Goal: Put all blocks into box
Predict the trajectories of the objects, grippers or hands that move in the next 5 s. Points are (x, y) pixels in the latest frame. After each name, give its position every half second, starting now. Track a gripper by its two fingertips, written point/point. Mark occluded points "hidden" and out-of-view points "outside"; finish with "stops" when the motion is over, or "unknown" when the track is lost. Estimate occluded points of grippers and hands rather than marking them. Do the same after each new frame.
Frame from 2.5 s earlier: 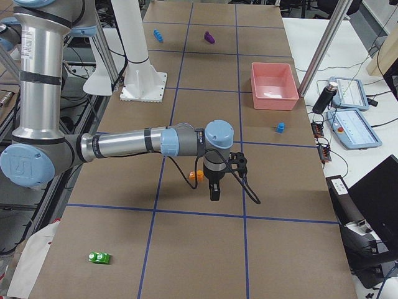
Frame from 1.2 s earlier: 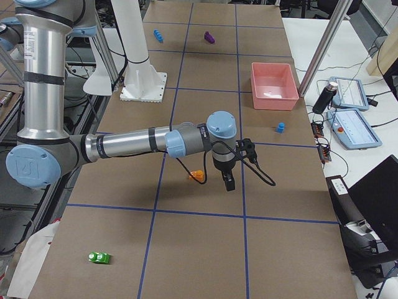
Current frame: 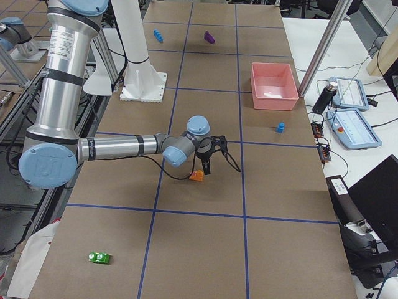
orange block: (197, 176) (196, 176) (197, 174) (215, 149) (234, 125) (247, 110) (256, 101) (265, 91) (268, 90) (267, 93) (266, 93)
robot's left gripper: outside/(227, 1) outside/(227, 1) outside/(227, 1) outside/(227, 1) outside/(228, 1) outside/(228, 1) outside/(228, 1) outside/(228, 1) (235, 6)/(230, 10) (228, 19)/(222, 24) (217, 28)/(210, 33)
robot's right gripper: (206, 157)/(208, 173) (201, 168)/(201, 184) (201, 168)/(201, 180) (204, 163)/(205, 169) (235, 128)/(235, 134) (265, 89)/(265, 93) (278, 77)/(278, 81) (275, 84)/(276, 87) (274, 79)/(274, 88) (271, 71)/(272, 82) (264, 75)/(266, 86)

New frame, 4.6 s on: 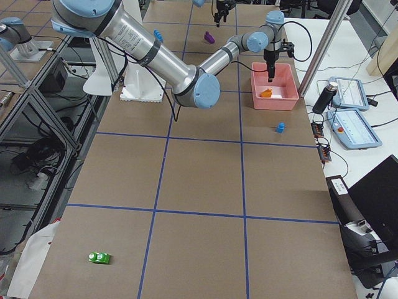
purple block: (210, 37) (210, 37) (211, 37) (212, 37) (214, 37) (230, 37) (245, 42) (257, 52) (269, 63) (270, 70) (269, 77)
robot's left gripper: (225, 22)/(218, 27) (215, 30)/(207, 34) (211, 34)/(204, 38) (209, 37)/(206, 39) (211, 37)/(209, 39) (226, 38)/(226, 40) (249, 40)/(250, 42) (269, 52)/(272, 55) (268, 65)/(270, 68) (263, 66)/(267, 74) (264, 56)/(266, 61)
robot's right gripper: (269, 71)/(270, 82) (261, 76)/(263, 88) (258, 78)/(260, 90) (257, 81)/(259, 93) (257, 86)/(260, 98) (256, 92)/(260, 104) (263, 102)/(267, 114) (270, 115)/(275, 128) (266, 123)/(271, 137) (275, 120)/(280, 133) (282, 115)/(284, 127)

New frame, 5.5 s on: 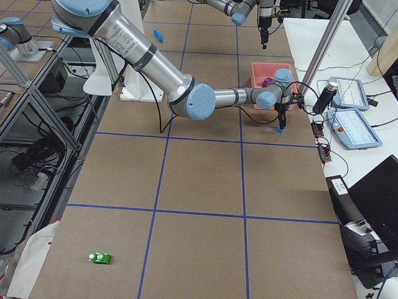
small blue block: (280, 128) (281, 127) (281, 122) (279, 110) (277, 98) (273, 95) (269, 97) stops
robot's left gripper: (262, 45)/(263, 49) (262, 44)/(263, 49) (262, 44)/(263, 49) (261, 45)/(263, 49) (261, 45)/(262, 49) (251, 40)/(251, 43) (220, 33)/(217, 36) (191, 33)/(186, 38) (175, 33)/(168, 39) (166, 33)/(157, 37) (162, 33)/(153, 37)
robot's right gripper: (280, 118)/(282, 129) (278, 122)/(280, 130) (284, 119)/(285, 123) (298, 85)/(298, 90) (283, 75)/(282, 80) (282, 73)/(281, 84) (281, 72)/(281, 83) (279, 75)/(279, 86) (277, 78)/(277, 89) (274, 78)/(274, 89) (274, 78)/(273, 89)

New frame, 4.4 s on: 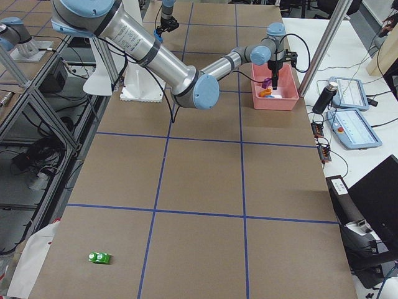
long blue block: (158, 35) (158, 35) (158, 35) (161, 35) (164, 35) (172, 37) (187, 42) (196, 44) hidden hidden hidden
robot's left gripper: (168, 32)/(160, 37) (162, 33)/(153, 37) (163, 34)/(153, 38) (162, 34)/(154, 38) (162, 37)/(159, 38) (173, 38)/(170, 40) (190, 45)/(188, 46) (218, 44)/(217, 45) (257, 45)/(258, 46) (276, 49)/(278, 51) (274, 51)/(277, 56)
robot's right gripper: (275, 78)/(275, 89) (274, 78)/(274, 89) (273, 78)/(273, 89) (273, 79)/(273, 90) (273, 78)/(273, 89) (274, 78)/(274, 89) (274, 79)/(274, 90) (274, 81)/(275, 92) (275, 83)/(275, 94) (275, 85)/(276, 96) (277, 86)/(278, 99)

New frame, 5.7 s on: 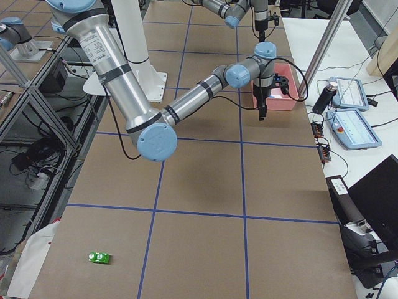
green block: (99, 257) (99, 257) (99, 257) (99, 257) (100, 257) (102, 256) (105, 256) (126, 248) (171, 230) (205, 192) (238, 153)
robot's left gripper: (262, 46)/(261, 52) (254, 27)/(250, 31) (248, 17)/(243, 21) (245, 16)/(239, 20) (243, 16)/(238, 19) (243, 15)/(237, 19) (243, 14)/(237, 18) (242, 14)/(237, 17) (236, 9)/(232, 13) (231, 1)/(228, 5) outside
robot's right gripper: (258, 107)/(261, 120) (225, 137)/(229, 152) (190, 170)/(194, 188) (151, 203)/(153, 223) (116, 230)/(113, 252) (101, 243)/(98, 266) (103, 252)/(101, 263) (125, 247)/(124, 256) (171, 227)/(172, 236) (213, 188)/(214, 196) (244, 148)/(245, 155)

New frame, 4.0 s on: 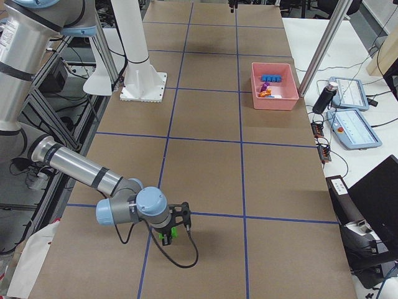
green block: (168, 234) (202, 195) (236, 156) (260, 123) (275, 95) (275, 95) (276, 96) (281, 97) stops
robot's left gripper: (236, 10)/(232, 14) (231, 2)/(229, 6) outside outside outside outside outside outside outside outside outside
robot's right gripper: (168, 230)/(168, 238) (210, 191)/(211, 199) (242, 151)/(243, 158) (266, 117)/(266, 122) (278, 91)/(278, 96) (279, 85)/(279, 89) (279, 83)/(279, 93) (282, 84)/(282, 94) (286, 93)/(289, 105) (268, 113)/(271, 126) (254, 135)/(258, 150)

